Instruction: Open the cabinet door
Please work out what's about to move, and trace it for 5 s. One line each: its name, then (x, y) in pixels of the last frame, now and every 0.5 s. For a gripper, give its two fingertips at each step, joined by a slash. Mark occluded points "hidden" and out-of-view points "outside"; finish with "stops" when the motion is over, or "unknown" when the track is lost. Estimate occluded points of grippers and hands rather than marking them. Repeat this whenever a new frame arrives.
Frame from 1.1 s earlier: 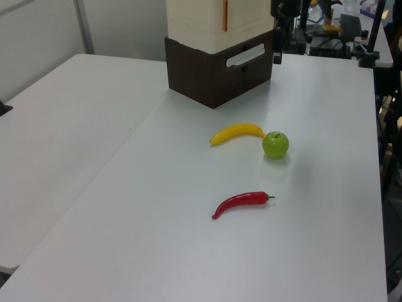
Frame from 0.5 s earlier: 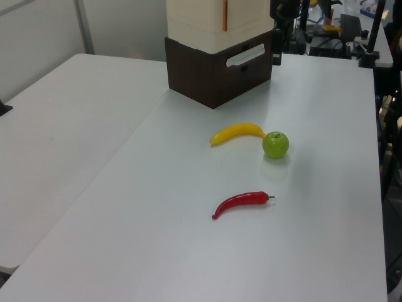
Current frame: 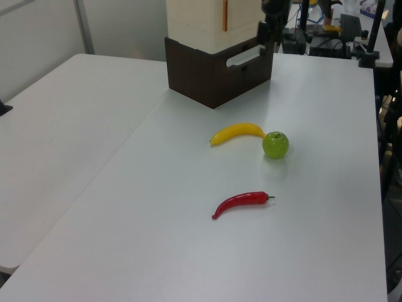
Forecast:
cream cabinet door with orange handle: (245, 14) (245, 14) (245, 14) (245, 14) (245, 14) (245, 14) (247, 15) (249, 15) (251, 16) stops
gripper: (278, 43)/(265, 56) (258, 25)/(241, 33) (242, 14)/(223, 19) (235, 14)/(222, 18) (229, 16)/(222, 18) (228, 16)/(225, 17) (233, 18)/(230, 19) (242, 17)/(233, 20) outside/(233, 3) outside outside

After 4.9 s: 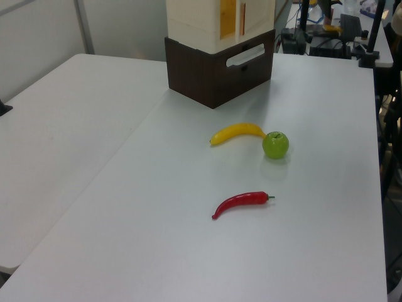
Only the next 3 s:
cream cabinet door with orange handle: (253, 16) (256, 17) (264, 18) (281, 17) (301, 15) (309, 12) (310, 11)
gripper: outside outside outside/(238, 6) outside/(267, 9) (290, 1)/(281, 13) (272, 32)/(265, 43) (269, 56)/(262, 69)

